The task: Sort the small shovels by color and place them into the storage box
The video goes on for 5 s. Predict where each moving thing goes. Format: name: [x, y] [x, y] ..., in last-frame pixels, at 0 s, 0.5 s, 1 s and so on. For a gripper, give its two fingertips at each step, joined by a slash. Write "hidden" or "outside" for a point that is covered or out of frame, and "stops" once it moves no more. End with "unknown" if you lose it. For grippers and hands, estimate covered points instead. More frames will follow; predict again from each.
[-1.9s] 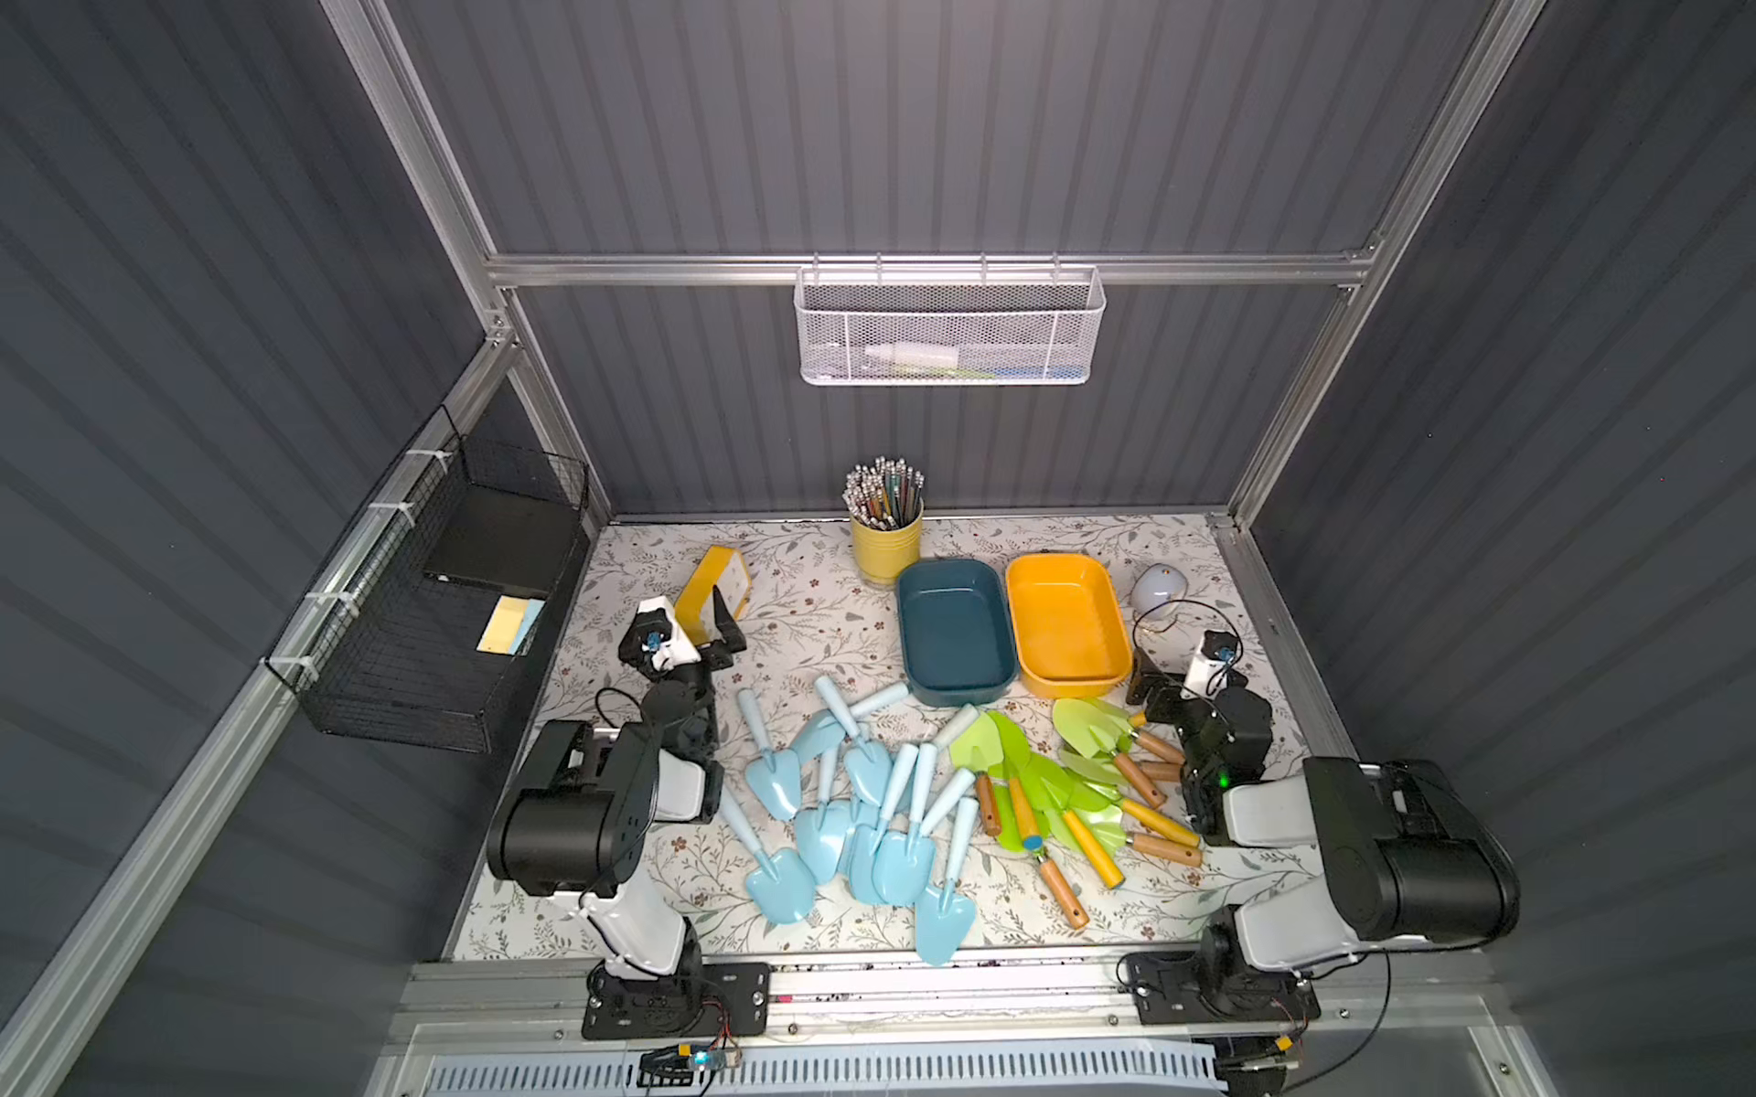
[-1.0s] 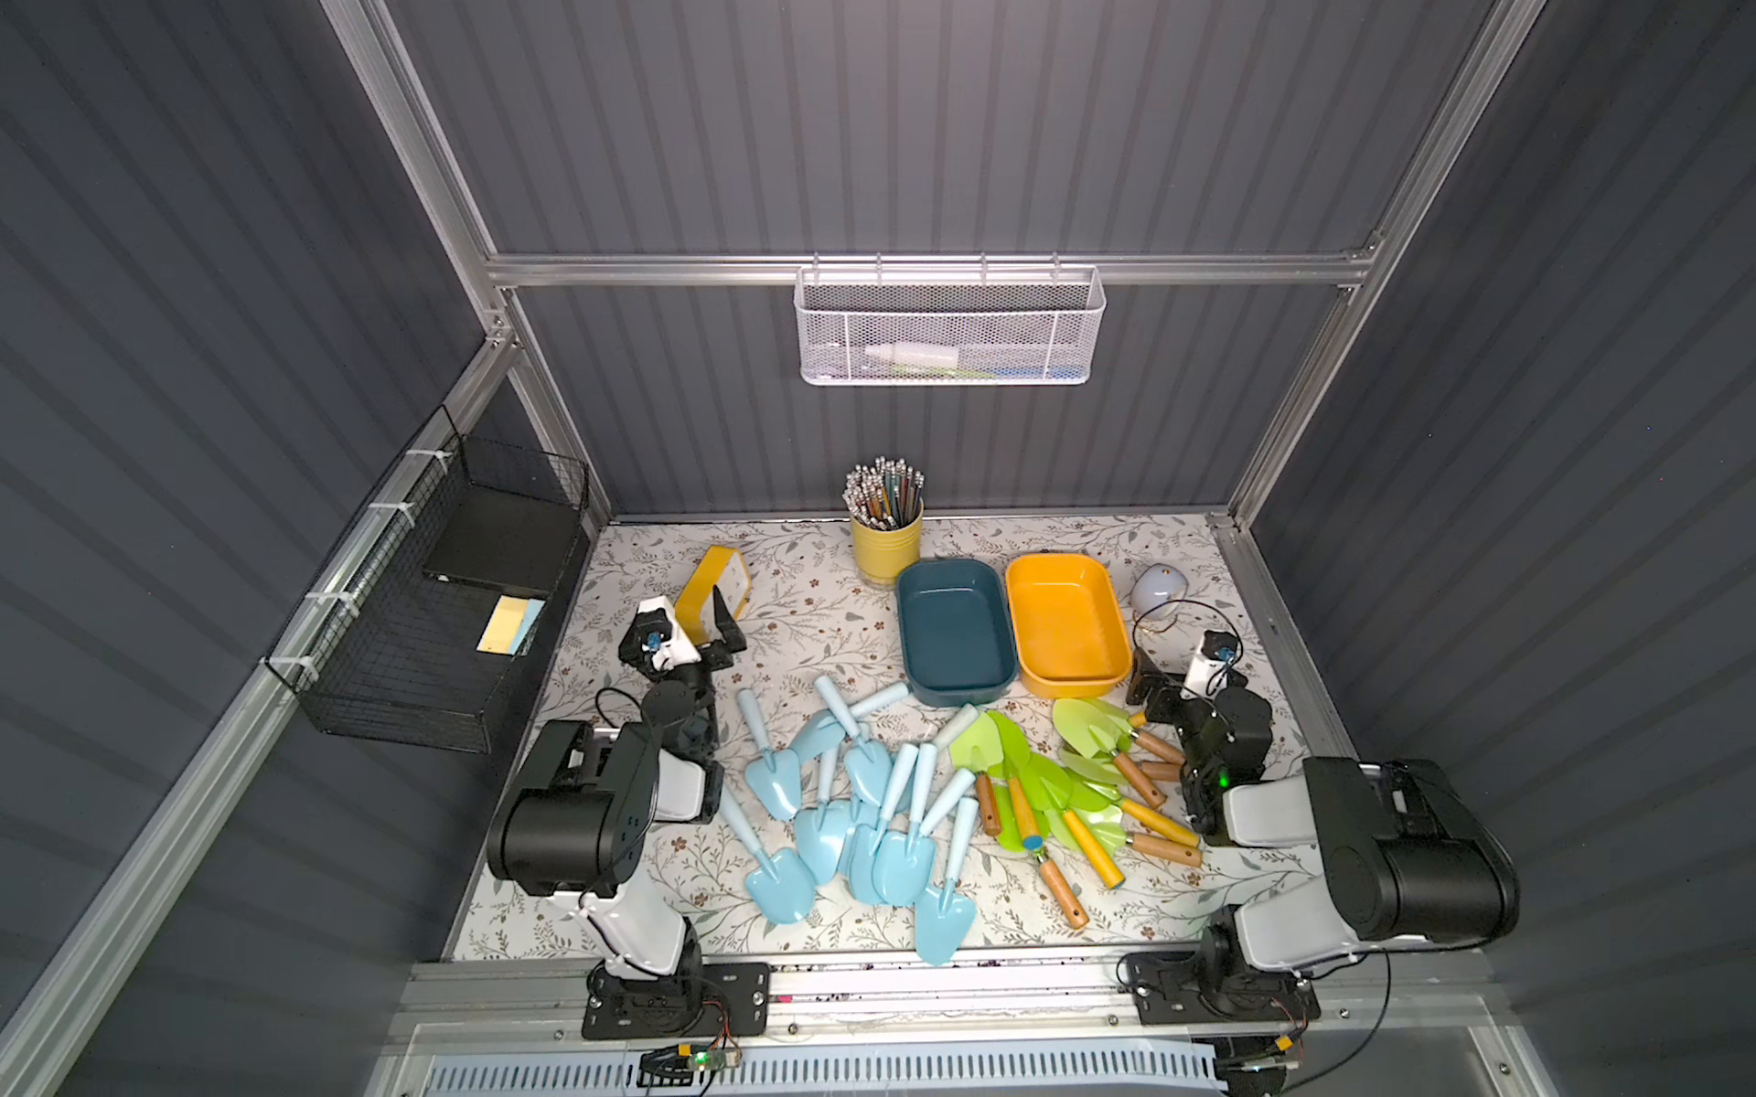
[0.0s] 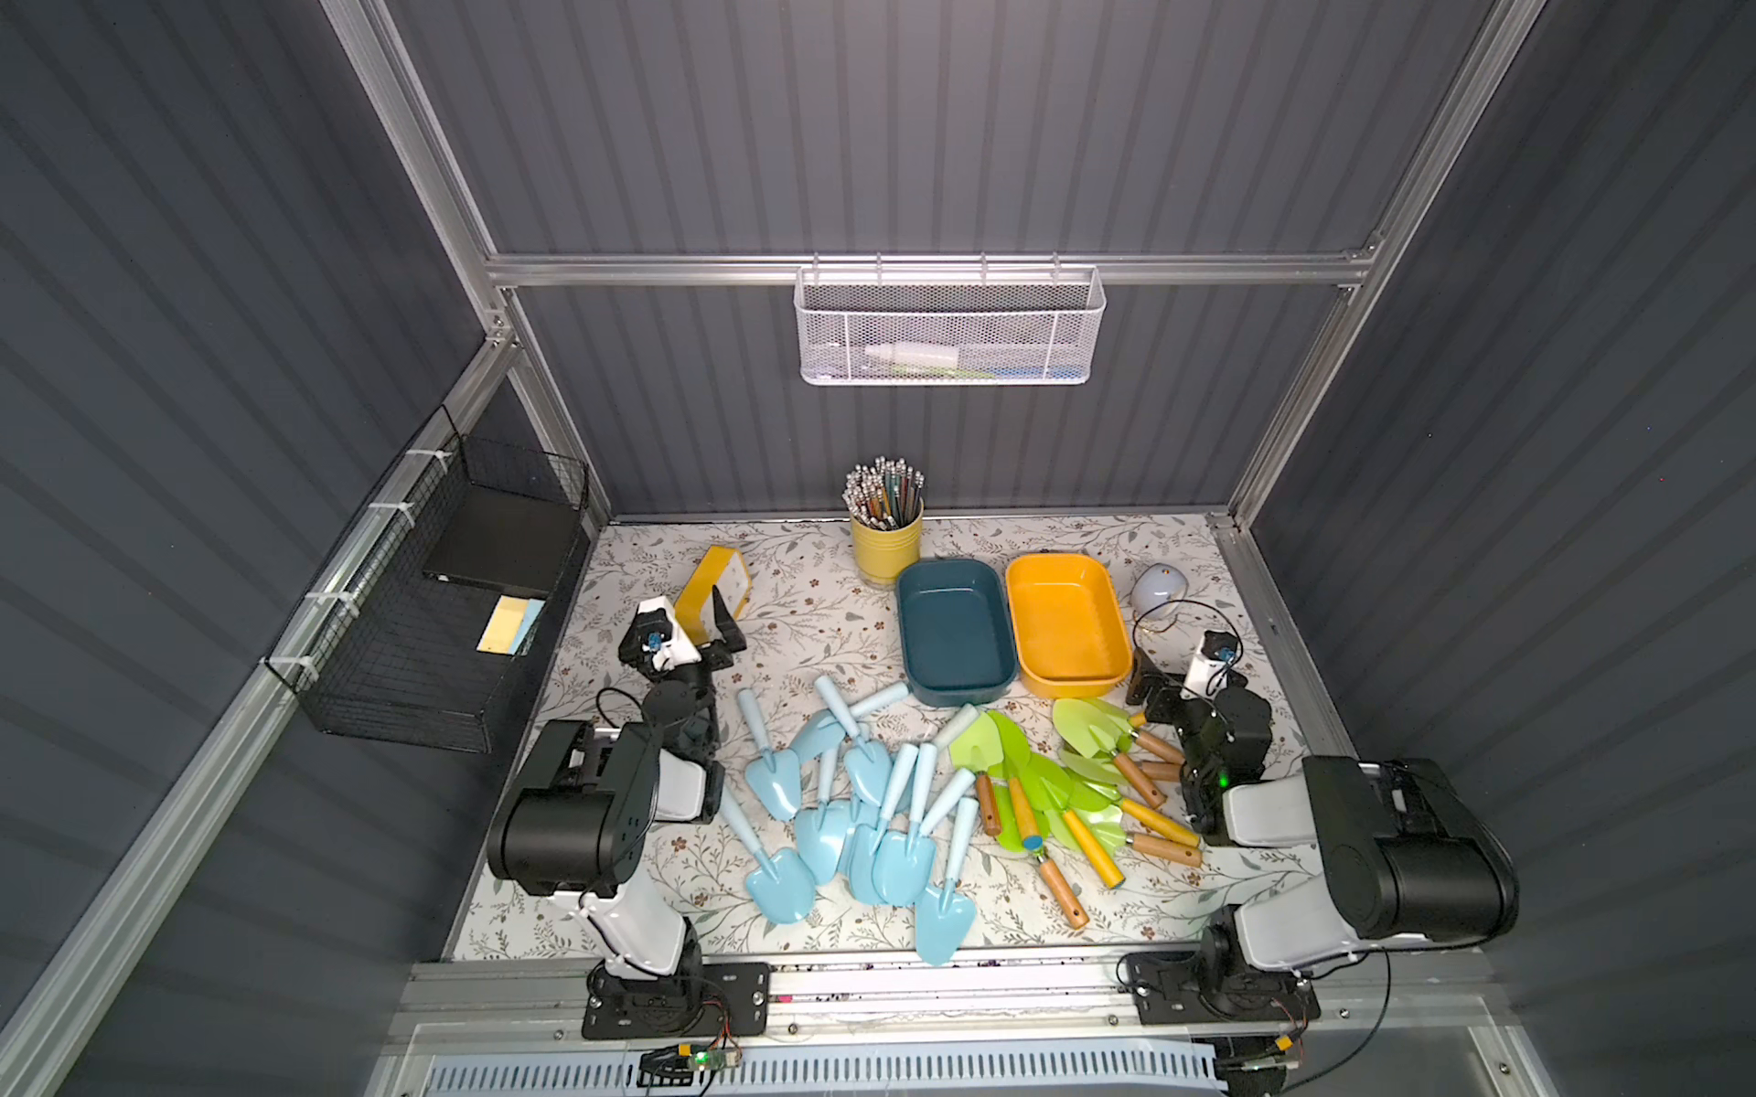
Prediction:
green shovel with yellow handle: [1131, 804] [1131, 804] [1131, 804] [1131, 804] [1128, 812] [1128, 817] [1128, 835] [1126, 845] [1123, 849] [1113, 854] [1104, 861]
green shovel with wooden handle: [1133, 836] [1133, 836] [1133, 836] [1133, 836] [1131, 841] [1131, 844] [1124, 856] [1120, 865] [1118, 868] [1103, 876] [1086, 881]
green shovel with yellow handle: [1076, 823] [1076, 823] [1076, 823] [1076, 823] [1065, 825] [1060, 825] [1055, 828] [1051, 830] [1049, 831] stops
green shovel with wooden handle: [1045, 864] [1045, 864] [1045, 864] [1045, 864] [1045, 864] [1045, 864] [1041, 866] [1036, 869] [1033, 869] [1017, 875] [1010, 877]
left gripper: [716, 587]/[743, 644] [749, 480]/[782, 532] [893, 530]/[910, 585] [926, 529]/[942, 582] [927, 529]/[944, 581] [936, 531]/[950, 584] [947, 539]/[959, 589] [953, 542]/[962, 594] stops
right gripper: [1139, 650]/[1128, 697] [1147, 595]/[1133, 642] [1135, 677]/[1119, 715] [1122, 716]/[1106, 754] [1108, 715]/[1094, 755] [1101, 717]/[1088, 756] [1105, 732]/[1091, 772] [1104, 741]/[1092, 784] [1099, 747]/[1090, 791] [1097, 747]/[1089, 791] [1113, 737]/[1103, 776]

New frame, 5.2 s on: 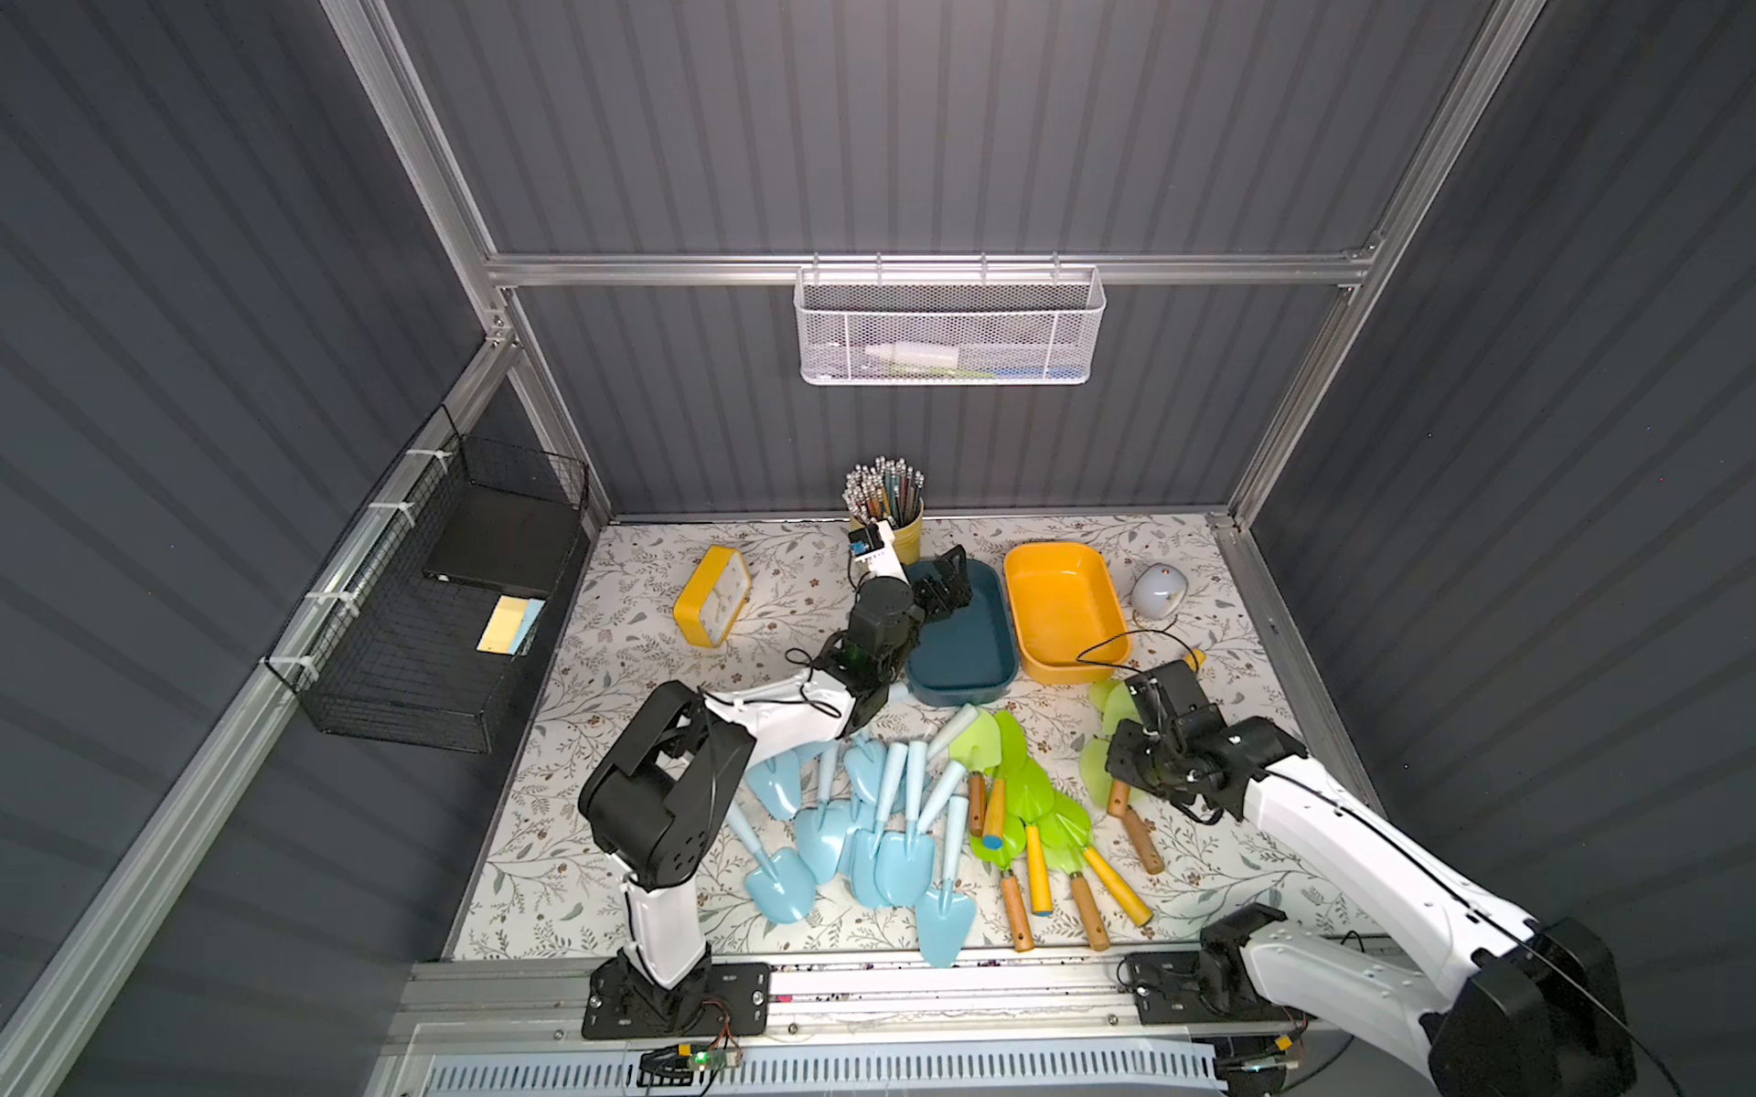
green shovel with wooden handle: [1117, 746] [1112, 624] [1062, 590] [1067, 607] [1073, 623] stops
left gripper: [963, 546]/[971, 598] [967, 537]/[975, 588] [974, 535]/[982, 581] [970, 553]/[980, 595] [966, 573]/[977, 609] [932, 587]/[942, 620] [865, 606]/[874, 634] [825, 628]/[833, 654] [816, 643]/[816, 671] [807, 658]/[798, 688] [807, 677]/[779, 710]
right gripper: [1119, 732]/[1108, 771] [1112, 616]/[1099, 654] [1059, 570]/[1054, 606] [1068, 566]/[1062, 602] [1078, 562]/[1070, 598] [1078, 567]/[1069, 603] [1071, 572]/[1062, 608] [1065, 577]/[1057, 616] [1059, 588]/[1051, 628] [1054, 598]/[1045, 639] [1051, 612]/[1040, 650]

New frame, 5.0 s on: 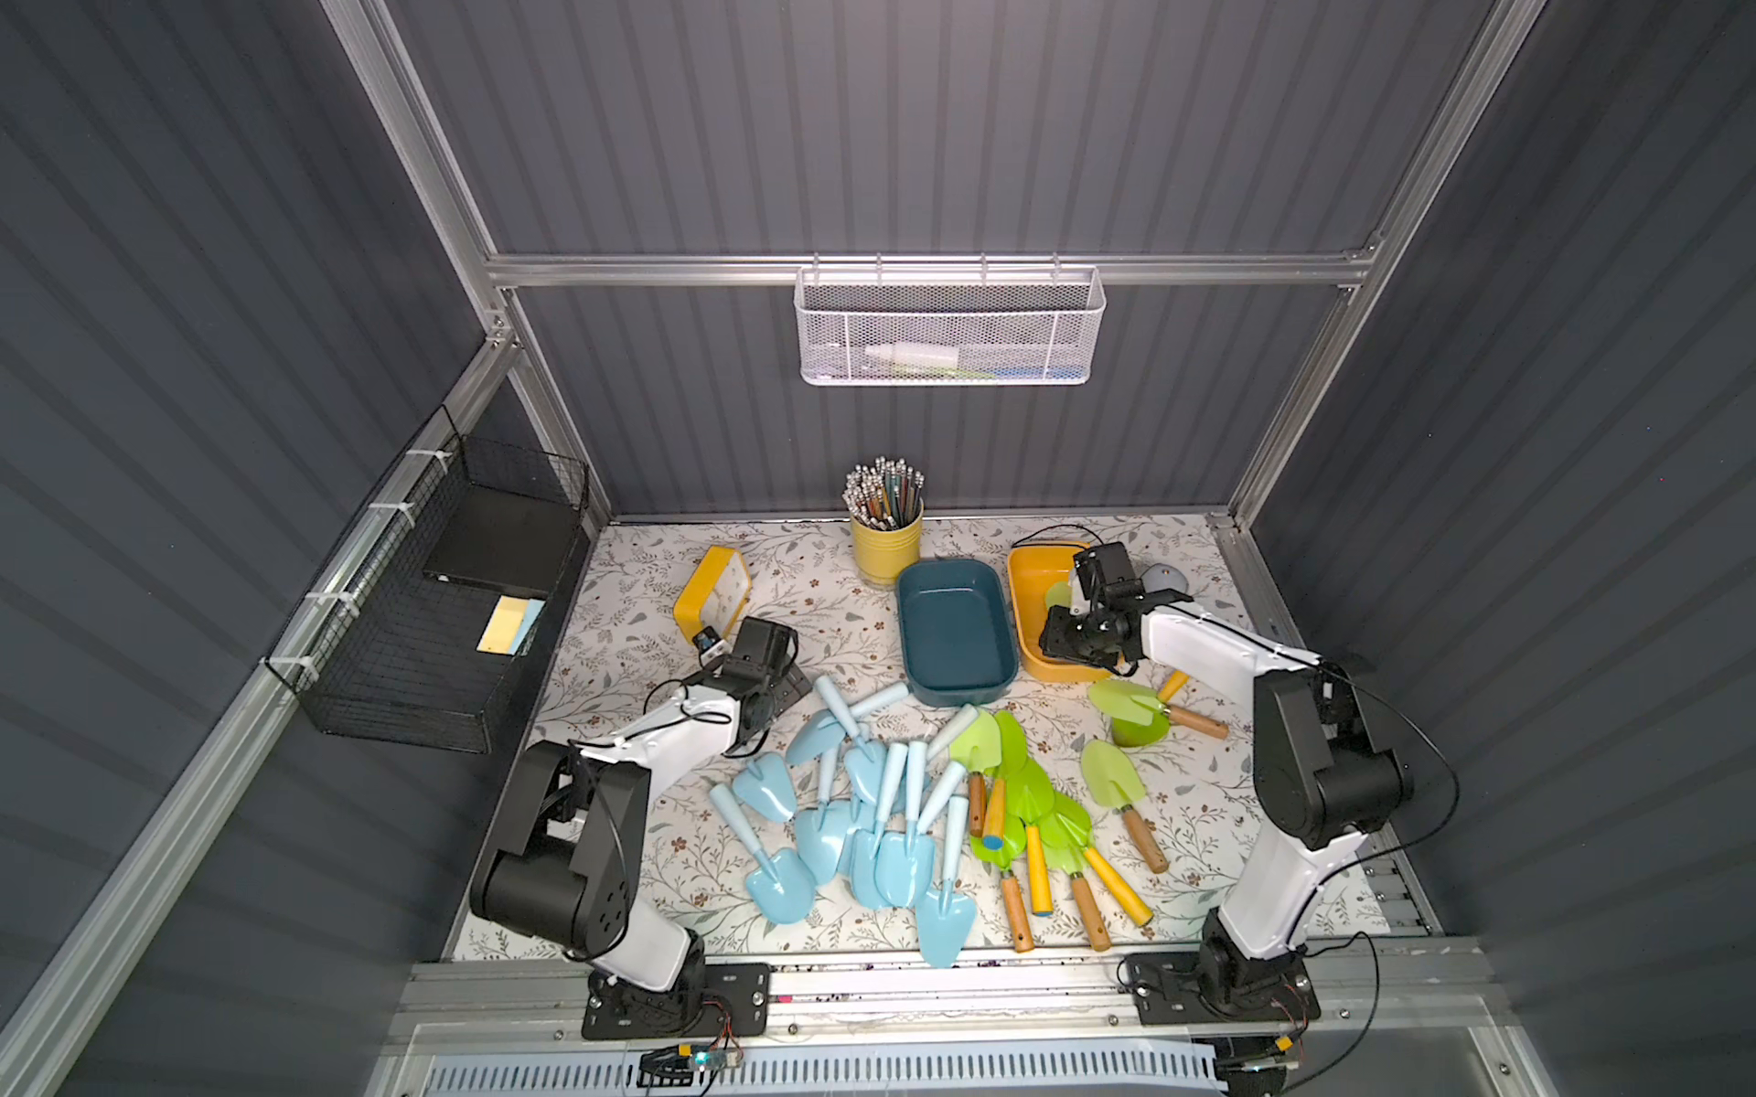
light blue shovel: [757, 765] [755, 768] [755, 768] [771, 754] [859, 661] [895, 579] [982, 568] [977, 594] [974, 625] [971, 636] [974, 639]
light blue shovel: [845, 724] [845, 724] [845, 724] [840, 713] [840, 688] stops
left gripper: [807, 677]/[779, 710] [774, 675]/[741, 719] [765, 683]/[733, 735] [763, 697]/[741, 732] [864, 603]/[848, 628] [906, 540]/[886, 557] [996, 513]/[979, 549] [989, 539]/[974, 572] [981, 572]/[969, 600] [982, 587]/[969, 614] [988, 565]/[979, 592]
right gripper: [1051, 612]/[1040, 650] [1026, 612]/[1015, 647] [1023, 617]/[1013, 650] [1023, 617]/[1013, 653] [1026, 606]/[1015, 642] [1032, 579]/[1015, 612] [1064, 570]/[1048, 601] [1064, 579]/[1048, 612] [1064, 586]/[1048, 619] [1065, 592]/[1048, 625] [1092, 623]/[1076, 656]

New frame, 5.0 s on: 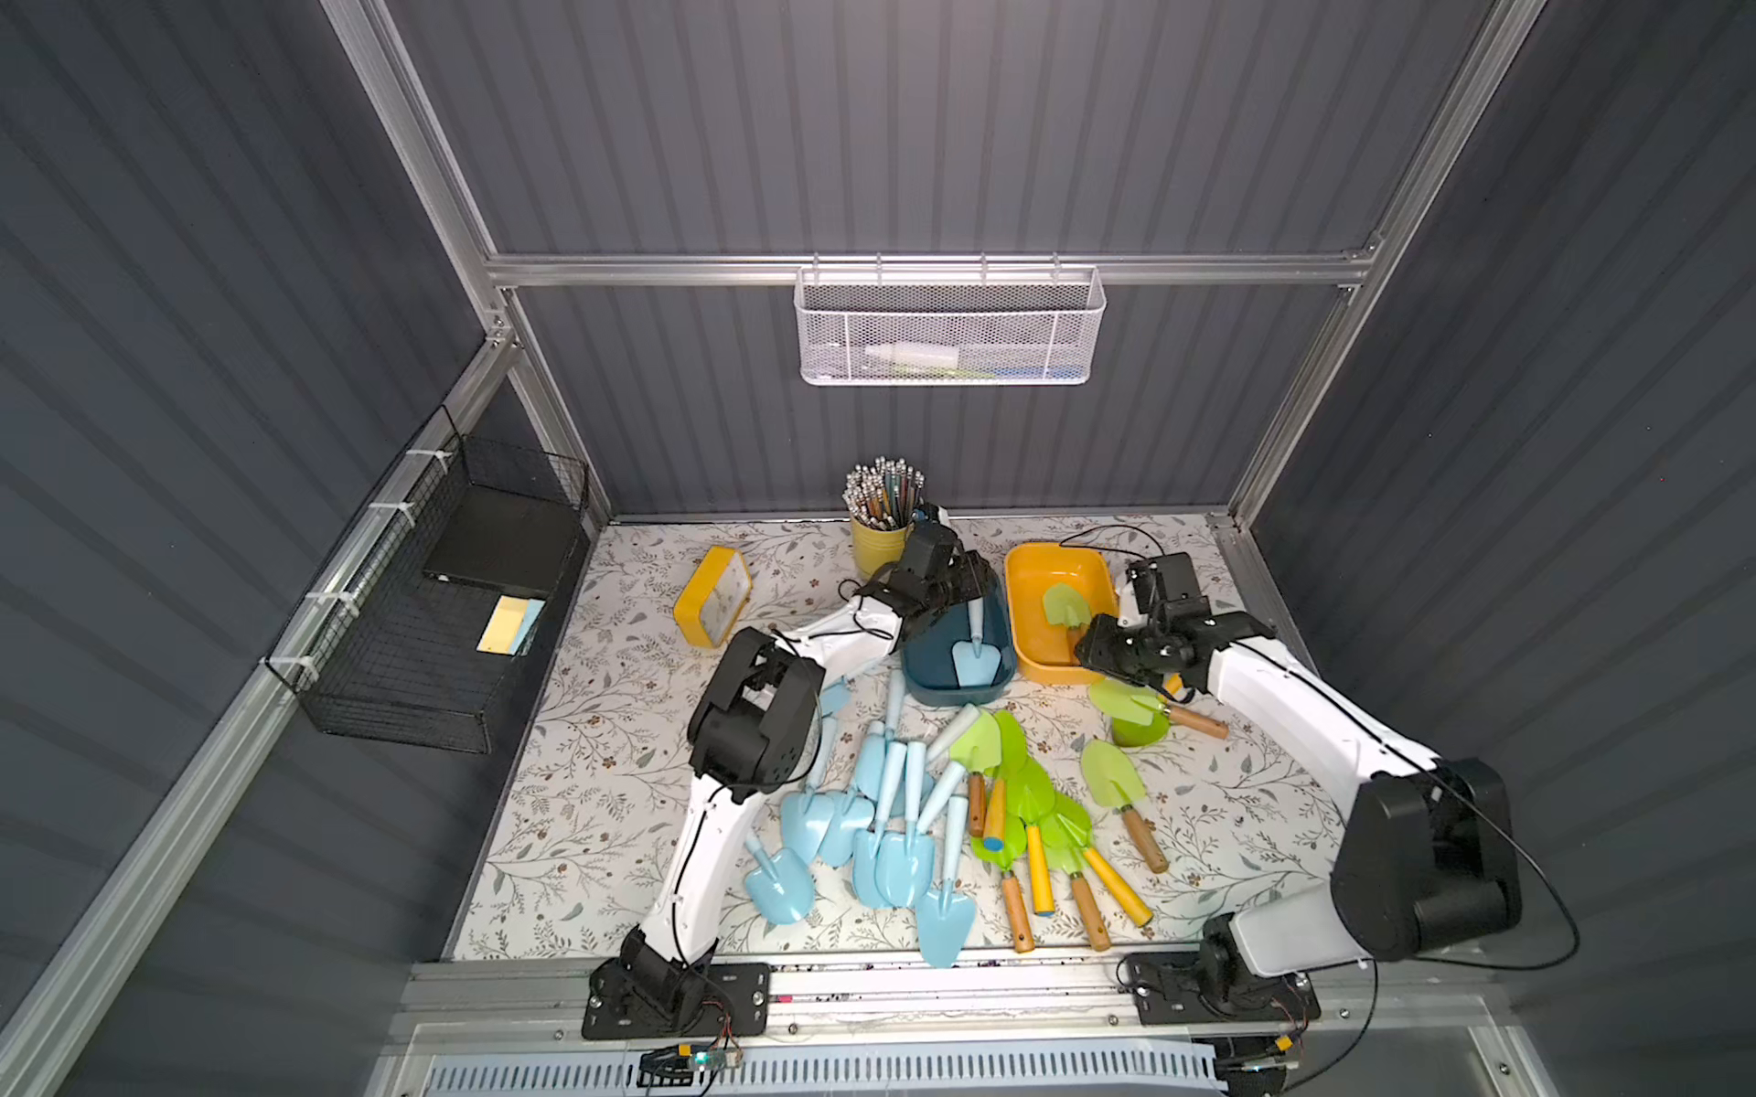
green shovel with yellow handle: [1100, 864] [1100, 864] [1100, 864] [1093, 864] [1075, 849] [1063, 819] [1072, 803] [1103, 795] [1103, 651] [1064, 597] [1053, 613]
green shovel with wooden handle: [1078, 883] [1078, 883] [1078, 883] [1075, 883] [1065, 879] [1053, 870] [1044, 861] stops
left gripper: [988, 565]/[979, 592] [977, 510]/[977, 551] [974, 529]/[970, 573] [973, 541]/[969, 584] [971, 546]/[969, 588] [973, 546]/[970, 590] [974, 546]/[971, 590] [974, 546]/[971, 590] [965, 542]/[964, 586] [933, 529]/[935, 573] [906, 539]/[906, 583]
right gripper: [1092, 623]/[1076, 655] [1122, 724]/[1103, 762] [1095, 772]/[1077, 816] [1087, 797]/[1071, 847] [1073, 783]/[1061, 835] [1063, 758]/[1051, 808] [1073, 744]/[1059, 791] [1108, 738]/[1092, 779] [1112, 605]/[1094, 642] [1070, 557]/[1055, 593] [1062, 572]/[1045, 608]

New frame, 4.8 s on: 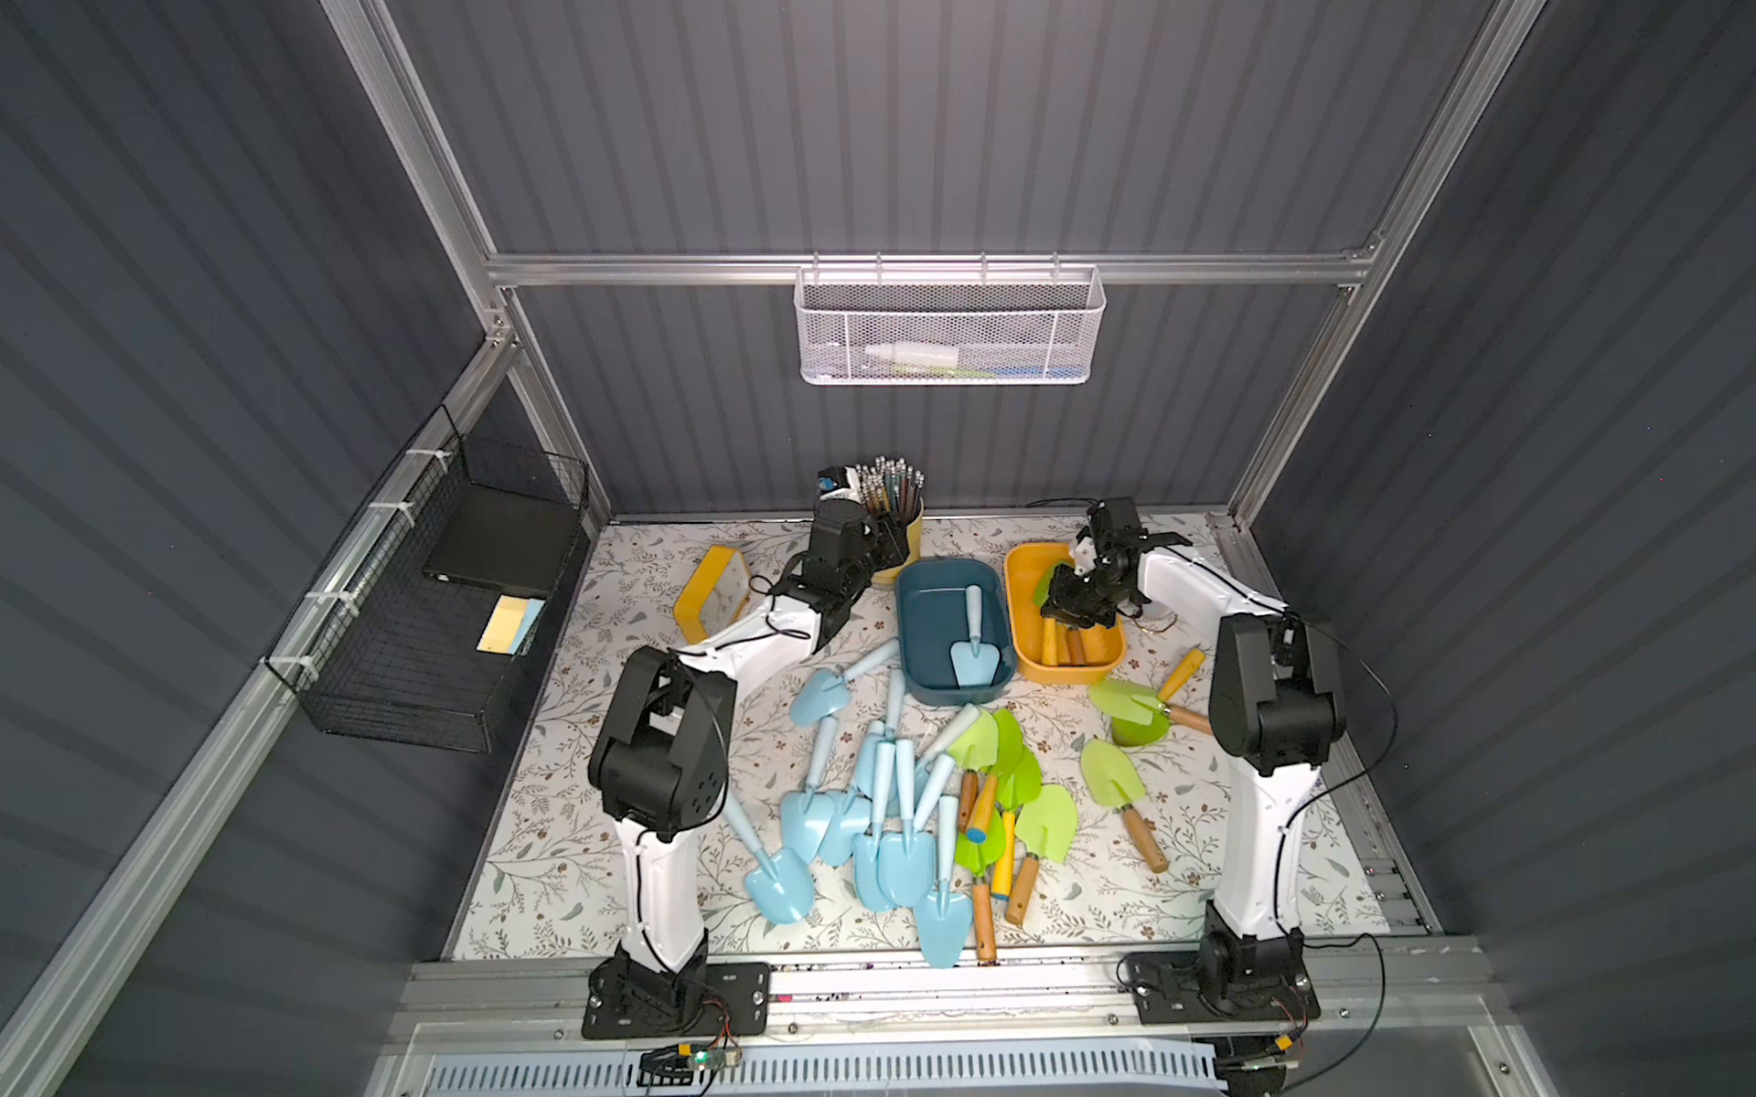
light blue shovel: [878, 834] [878, 834] [878, 834] [878, 834] [878, 834] [878, 834] [878, 834] [878, 834] [878, 835] [880, 853] [867, 893]
light blue shovel: [812, 795] [812, 795] [812, 795] [812, 795] [812, 795] [812, 795] [814, 795] [818, 797] [821, 798] [829, 793] [850, 777]
left gripper: [903, 518]/[903, 562] [912, 569]/[912, 613] [920, 620]/[920, 664] [934, 678]/[934, 722] [949, 739]/[948, 784] [879, 703]/[875, 743] [842, 688]/[840, 728] [842, 672]/[843, 710] [860, 676]/[862, 714] [873, 697]/[874, 736] [887, 700]/[884, 738]
right gripper: [1059, 573]/[1043, 609] [1066, 571]/[1049, 606] [1073, 569]/[1054, 603] [1077, 571]/[1059, 604] [1071, 586]/[1055, 619] [1065, 596]/[1048, 631] [1067, 604]/[1050, 640] stops

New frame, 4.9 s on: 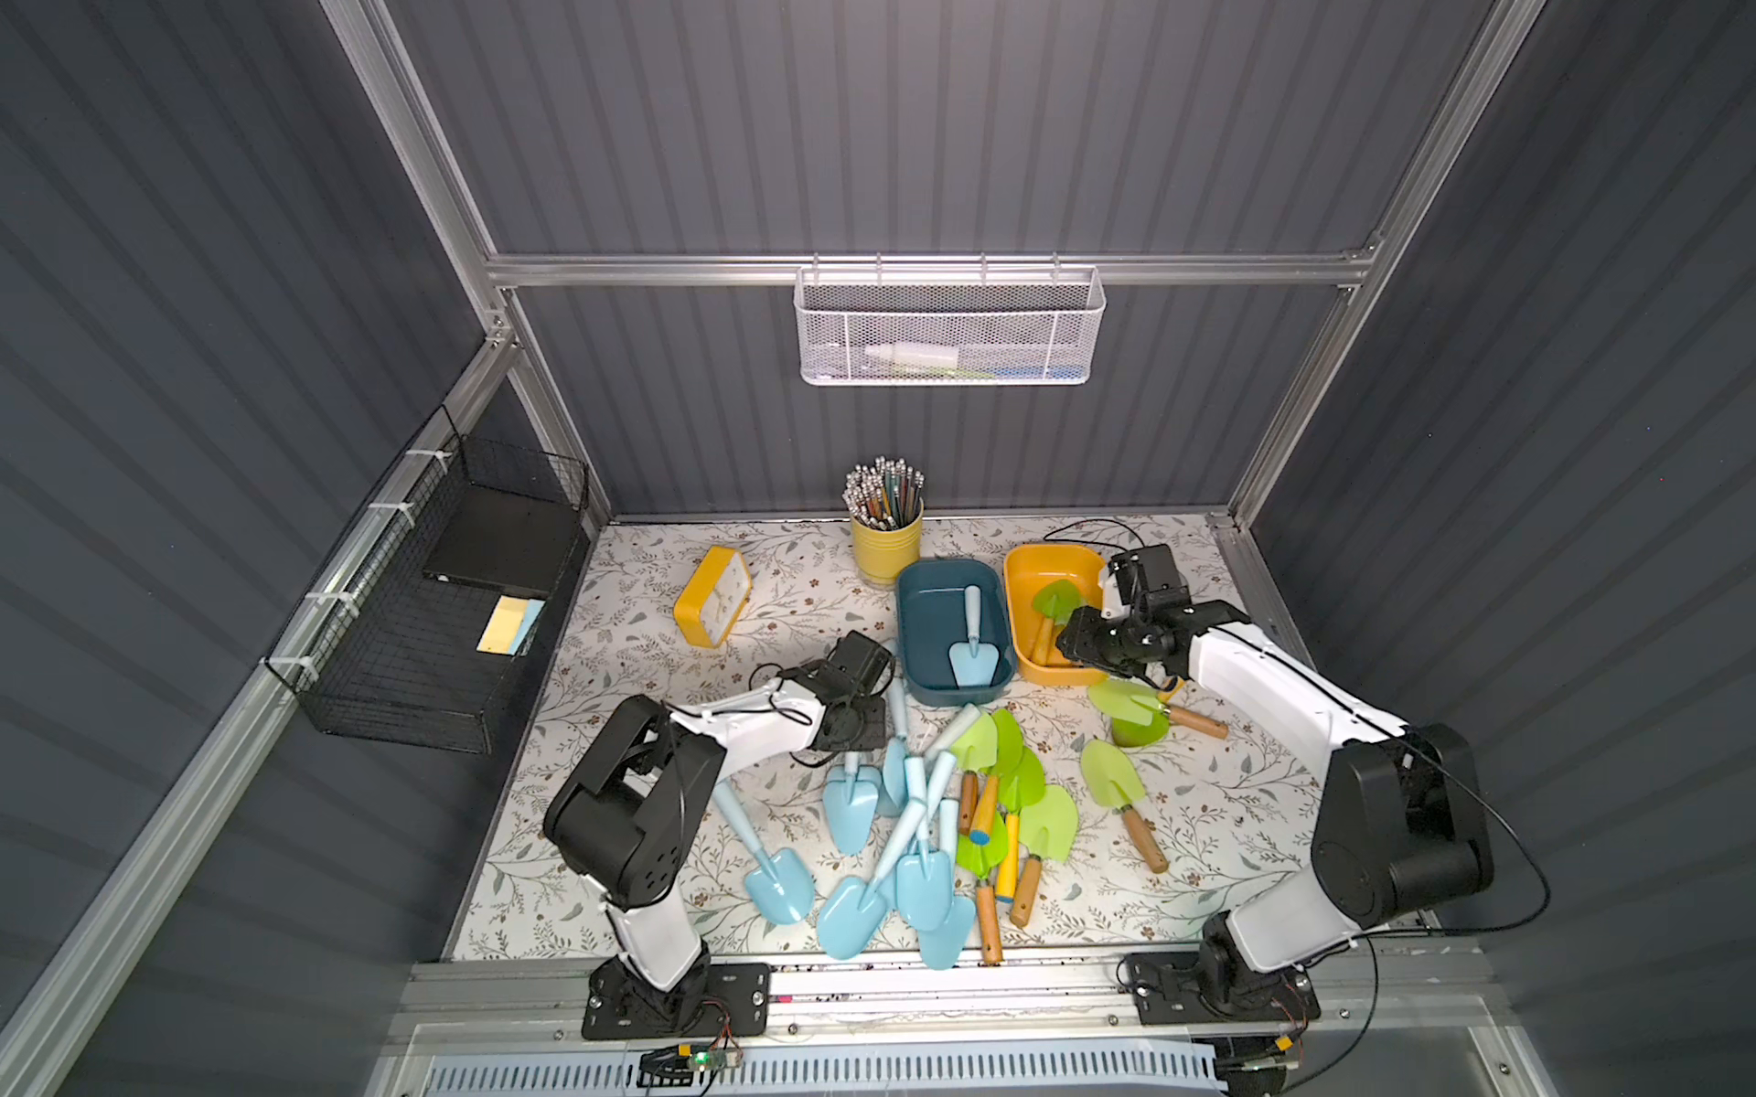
light blue shovel: [870, 886] [854, 921] [842, 946] [842, 946] [842, 946] [842, 946] [842, 946] [840, 946] [840, 943] [836, 941] [855, 875]
light blue shovel: [851, 784] [847, 750] [845, 724] stops
left gripper: [886, 708]/[883, 746] [889, 670]/[887, 708] [890, 636]/[887, 674] [881, 594]/[881, 629] [858, 522]/[867, 558] [822, 524]/[835, 562] stops
right gripper: [1076, 612]/[1059, 647] [1076, 608]/[1059, 644] [1073, 607]/[1055, 642] [1032, 653]/[1013, 690] [930, 787]/[914, 829] [889, 826]/[885, 872] [853, 883]/[847, 925] [840, 910]/[837, 947] [852, 896]/[862, 921] [843, 872]/[866, 891] [854, 809]/[879, 827]

